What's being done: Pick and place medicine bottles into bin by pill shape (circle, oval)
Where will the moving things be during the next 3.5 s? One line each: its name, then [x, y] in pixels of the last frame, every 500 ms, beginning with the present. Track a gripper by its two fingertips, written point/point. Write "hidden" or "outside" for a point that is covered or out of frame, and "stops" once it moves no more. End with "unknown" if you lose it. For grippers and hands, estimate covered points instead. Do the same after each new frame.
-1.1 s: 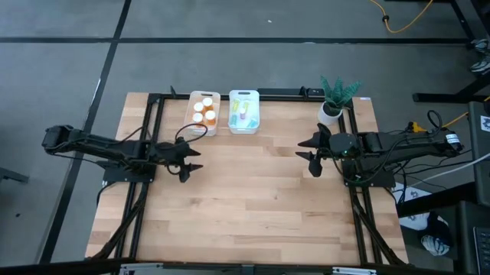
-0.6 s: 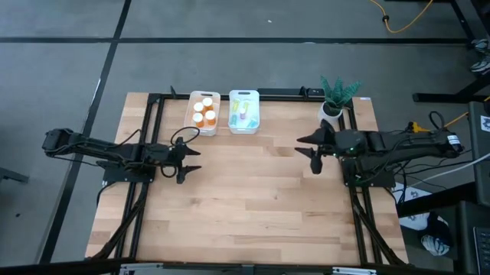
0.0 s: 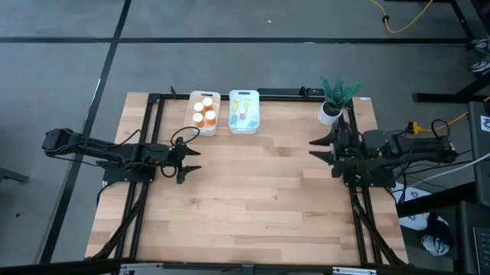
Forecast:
robot's right gripper: [310, 151]/[310, 142] [308, 165]/[307, 157] [307, 169]/[305, 161] stops

